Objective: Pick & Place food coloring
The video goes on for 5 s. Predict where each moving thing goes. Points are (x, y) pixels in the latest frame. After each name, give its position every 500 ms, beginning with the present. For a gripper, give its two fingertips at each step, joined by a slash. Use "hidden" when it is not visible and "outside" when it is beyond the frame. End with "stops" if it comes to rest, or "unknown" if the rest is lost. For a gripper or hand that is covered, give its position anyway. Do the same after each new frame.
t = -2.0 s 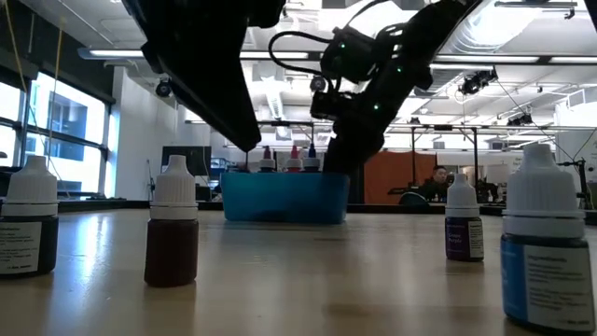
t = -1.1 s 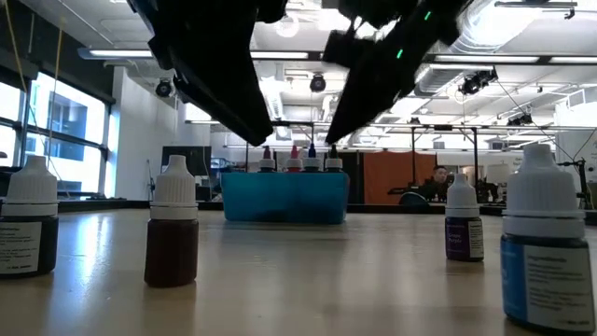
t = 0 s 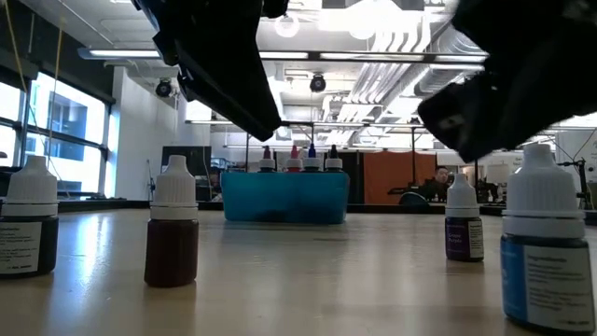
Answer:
purple food coloring bottle: (464, 219) (464, 219) (540, 234) (593, 245) (593, 245) (593, 245) (593, 245) (593, 245) (593, 245) hidden (354, 114)
robot's left gripper: (271, 137)/(278, 128) (273, 136)/(280, 126) (278, 132)/(286, 121) (276, 133)/(284, 122) (281, 130)/(289, 117) stops
robot's right gripper: (505, 142)/(468, 153) (504, 138)/(467, 149) (463, 208)/(430, 209) (485, 128)/(443, 139) (585, 141)/(556, 153) (582, 236)/(565, 236) outside/(564, 188) (593, 158)/(555, 165) outside/(581, 257) (592, 273)/(556, 267) (402, 153)/(399, 150)

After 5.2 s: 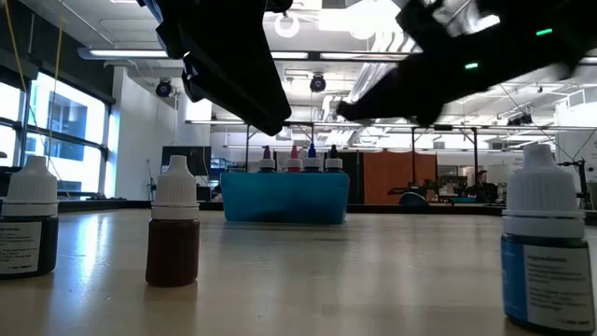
blue food coloring bottle: (546, 243) (546, 243) (546, 243) (546, 243) (546, 243) (579, 247) (501, 198) (393, 136) (326, 113) (322, 150) (321, 174)
robot's left gripper: (280, 131)/(288, 118) (280, 131)/(287, 118) (279, 131)/(287, 118) (276, 140)/(284, 130) (292, 129)/(301, 115) (291, 129)/(300, 115) (291, 129)/(300, 115) (291, 129)/(301, 115) (260, 142)/(274, 139) (203, 155)/(217, 158) (200, 157)/(214, 160)
robot's right gripper: (347, 117)/(350, 115) (327, 172)/(329, 170) (324, 172)/(328, 169) (388, 18)/(368, 36) (535, 10)/(464, 51) outside/(454, 199) outside/(472, 248) (321, 82)/(309, 93) (290, 116)/(289, 118) (303, 147)/(304, 144) (307, 169)/(309, 169)

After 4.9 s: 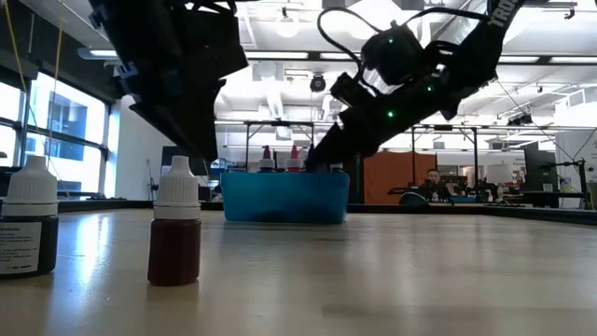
dark red food coloring bottle: (173, 224) (173, 224) (173, 224) (173, 224) (178, 223) (200, 207) hidden hidden hidden hidden hidden
robot's left gripper: (200, 157)/(214, 160) (201, 157)/(215, 160) (198, 154)/(210, 157) (203, 47)/(213, 44) (208, 21)/(219, 15) (205, 23)/(216, 17) (205, 23)/(215, 18) (203, 25)/(214, 18) (204, 25)/(214, 18) (173, 41)/(174, 31) (99, 58)/(37, 18)
robot's right gripper: (305, 164)/(306, 163) (301, 160)/(303, 158) (319, 47)/(306, 60) (303, 9)/(280, 40) (127, 154)/(132, 165) (162, 253)/(165, 247) (292, 101)/(295, 99) (316, 167)/(319, 165) (314, 177)/(317, 175) stops

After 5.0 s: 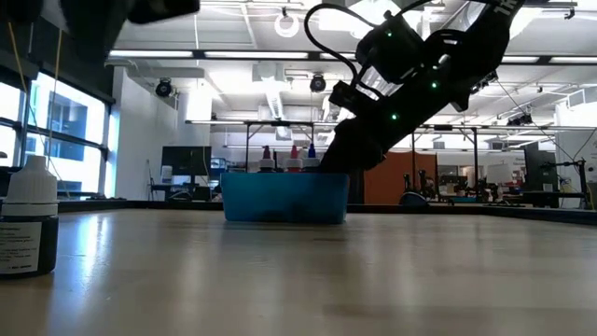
green food coloring bottle: (29, 220) (28, 219) (49, 233) (32, 231) (22, 231) (56, 214) (201, 149) hidden hidden hidden hidden
robot's left gripper: (99, 58)/(37, 18) (82, 195)/(23, 186) (94, 203)/(43, 199) (55, 198)/(38, 211) (36, 250)/(18, 270) (48, 258)/(41, 265) (251, 141)/(254, 144) (305, 158)/(309, 160) (272, 154)/(280, 161) (211, 45)/(218, 48) (175, 75)/(175, 66)
robot's right gripper: (315, 179)/(319, 177) (316, 181)/(321, 178) (317, 183)/(322, 180) (317, 183)/(322, 180) (317, 183)/(322, 181) (316, 172)/(321, 170) (369, 64)/(372, 65) (424, 81)/(425, 84) (426, 84)/(425, 83) (475, 53)/(471, 56) (499, 18)/(491, 26)

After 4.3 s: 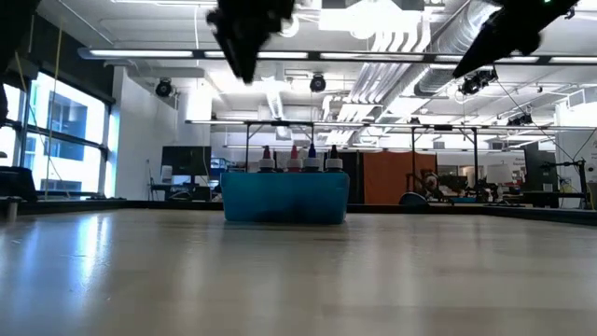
robot's left gripper: (238, 84)/(246, 90) (172, 55)/(179, 51) (179, 77)/(175, 66) (174, 83)/(169, 72) (173, 86)/(165, 77) (165, 123)/(158, 116) (160, 138)/(153, 131) stops
robot's right gripper: (452, 76)/(452, 74) (494, 24)/(488, 31) outside/(484, 9) (470, 34)/(466, 44) (464, 77)/(461, 86) (462, 83)/(459, 91) stops

